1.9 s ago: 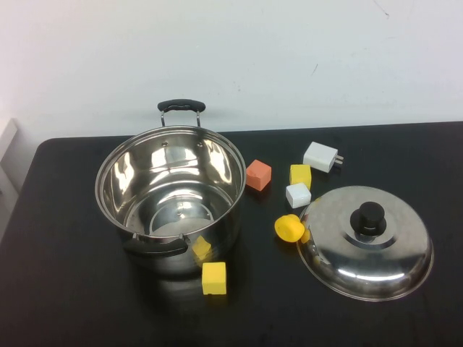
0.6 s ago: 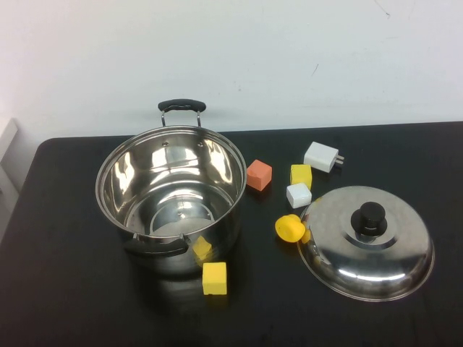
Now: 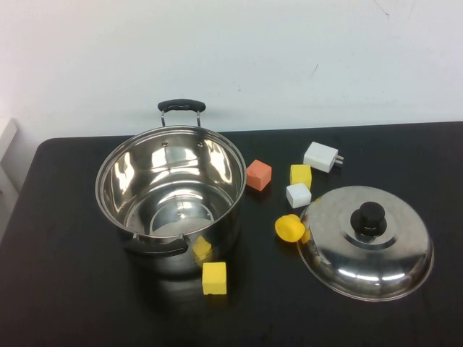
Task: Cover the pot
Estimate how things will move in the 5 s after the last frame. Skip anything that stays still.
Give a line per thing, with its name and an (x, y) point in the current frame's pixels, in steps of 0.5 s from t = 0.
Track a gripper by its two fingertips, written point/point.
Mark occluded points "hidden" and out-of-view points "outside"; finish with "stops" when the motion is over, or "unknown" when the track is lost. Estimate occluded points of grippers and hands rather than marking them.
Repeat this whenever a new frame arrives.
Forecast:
steel pot lid with black knob: (366, 242) (366, 242) (366, 242) (367, 242) (367, 242) (373, 214) (305, 199) (238, 185) (171, 170) (169, 173) (169, 174)
yellow rubber duck: (289, 228) (289, 228) (289, 228) (289, 228) (289, 228) (288, 228) (292, 229) (297, 230) (301, 231) stops
black robot gripper: outside outside (377, 140)/(415, 128) (366, 171)/(399, 162) (353, 210)/(381, 205) (364, 176)/(391, 170) (290, 162)/(318, 155) (215, 147)/(244, 140) (141, 132)/(170, 124) (140, 135)/(169, 127) (140, 136)/(169, 128)

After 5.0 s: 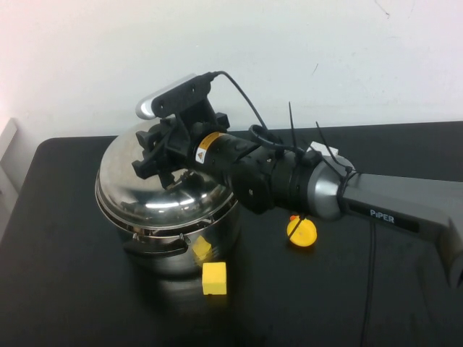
black robot gripper: (140, 136)/(169, 128) (141, 143)/(170, 134) (134, 105)/(172, 95) (212, 68)/(251, 61) outside outside outside outside outside outside outside

